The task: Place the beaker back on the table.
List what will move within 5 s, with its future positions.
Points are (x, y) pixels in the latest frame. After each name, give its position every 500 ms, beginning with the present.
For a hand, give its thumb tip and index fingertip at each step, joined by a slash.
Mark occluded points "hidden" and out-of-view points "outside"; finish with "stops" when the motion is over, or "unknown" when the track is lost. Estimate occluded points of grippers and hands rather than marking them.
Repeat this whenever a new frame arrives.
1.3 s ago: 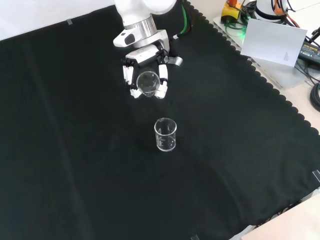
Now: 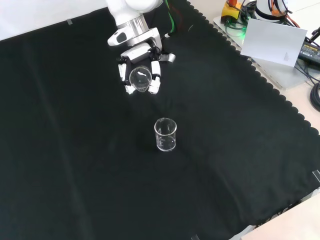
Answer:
clear glass beaker: (141, 79) (140, 82) (140, 83) (140, 85) (141, 88) (144, 91) stops
white five-fingered robot hand: (150, 91)/(133, 91) (150, 94)/(133, 94) (151, 95)/(133, 96) (151, 97)/(134, 97) (153, 99)/(136, 100) (155, 102)/(138, 103) stops

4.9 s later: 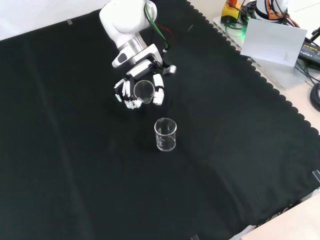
clear glass beaker: (144, 91) (145, 91) (145, 91) (146, 91) (146, 91) (147, 91) (146, 93) (144, 96) (143, 99) (141, 103) (140, 102)
white five-fingered robot hand: (155, 103)/(139, 106) (155, 103)/(140, 105) (155, 103)/(140, 105) (155, 103)/(141, 105) (156, 103)/(141, 105) (157, 104)/(142, 106) (155, 104)/(140, 107) (153, 104)/(137, 107) (152, 103)/(134, 107) (150, 102)/(131, 107) (149, 100)/(123, 105)

